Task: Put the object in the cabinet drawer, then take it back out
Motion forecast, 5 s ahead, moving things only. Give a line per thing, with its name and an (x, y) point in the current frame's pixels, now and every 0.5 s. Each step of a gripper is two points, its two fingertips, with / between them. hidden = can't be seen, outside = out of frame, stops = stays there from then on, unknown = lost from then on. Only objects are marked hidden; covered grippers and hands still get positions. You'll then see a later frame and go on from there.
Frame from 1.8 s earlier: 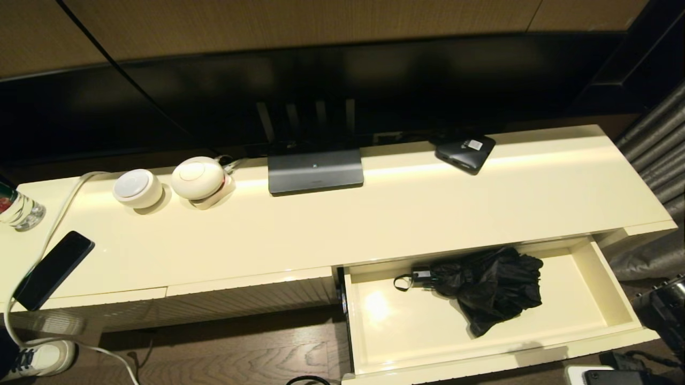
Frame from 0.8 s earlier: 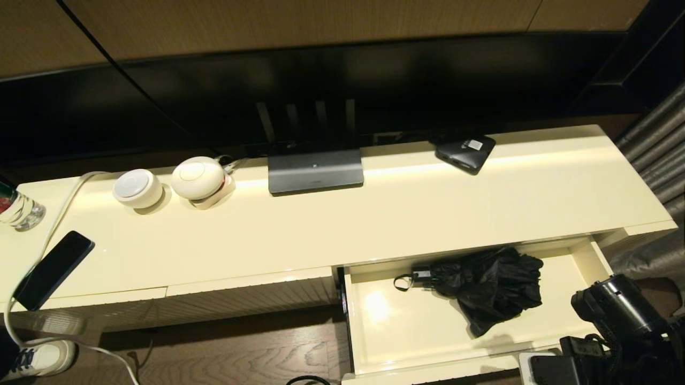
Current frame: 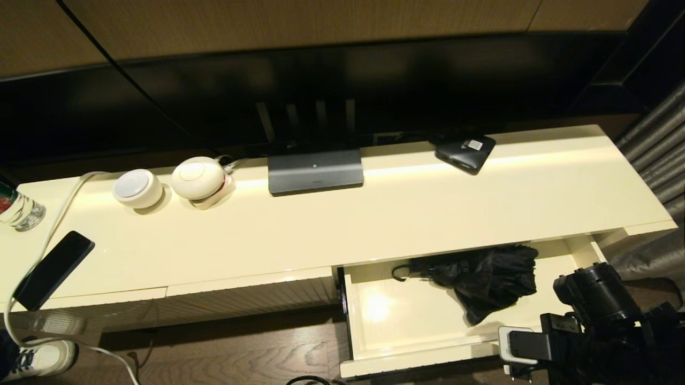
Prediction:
cream cabinet drawer: (481, 295) (476, 280) (472, 265) (467, 251) (463, 239) (461, 231) stops
black folded umbrella: (476, 278) (471, 265) (465, 251) (460, 238) hidden hidden hidden hidden hidden hidden hidden
robot's right gripper: (524, 353)/(524, 352) (508, 325)/(508, 324) (499, 306)/(499, 304) (488, 287)/(489, 286) (478, 269)/(479, 268) (475, 261)/(475, 260) (503, 278)/(503, 276) (584, 340)/(584, 338) (640, 359)/(641, 358) (680, 366)/(681, 364) outside

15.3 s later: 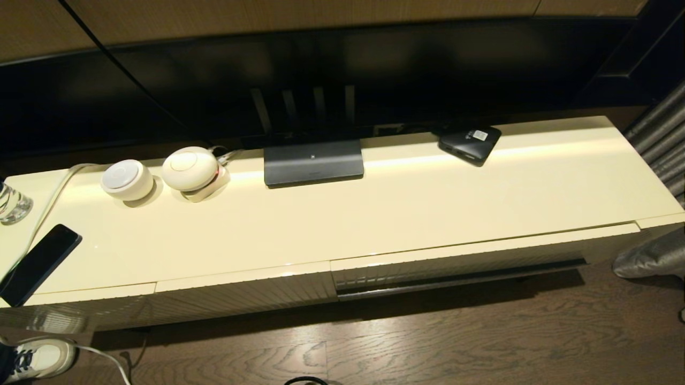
robot's right gripper: outside outside outside outside outside outside outside outside outside outside (672, 253)/(673, 252)

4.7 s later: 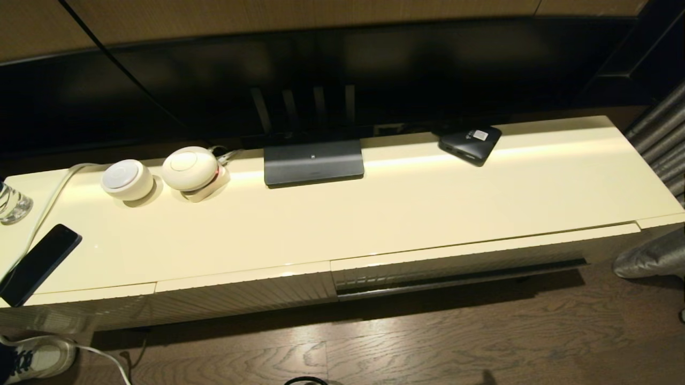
robot's right gripper: outside (612, 264)/(613, 262) (545, 295)/(545, 294) (506, 306)/(506, 305) (483, 299)/(483, 298) (493, 319)/(490, 310) (499, 350)/(484, 310) (484, 344)/(468, 296) (476, 335)/(463, 286) (467, 325)/(456, 277) (466, 326)/(456, 278)

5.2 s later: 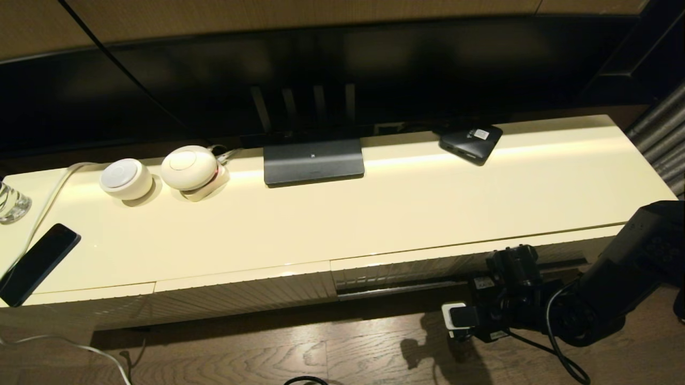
cream cabinet drawer: (468, 226) (468, 227) (473, 243) (479, 264) stops
black folded umbrella: hidden hidden (468, 235) (474, 251) stops
robot's right gripper: (466, 326)/(456, 279) (471, 337)/(459, 288) (480, 357)/(464, 305) (495, 384)/(473, 325) outside/(486, 329) outside/(514, 345) outside outside (580, 349)/(581, 348) (531, 308)/(532, 307) (512, 291)/(513, 290)

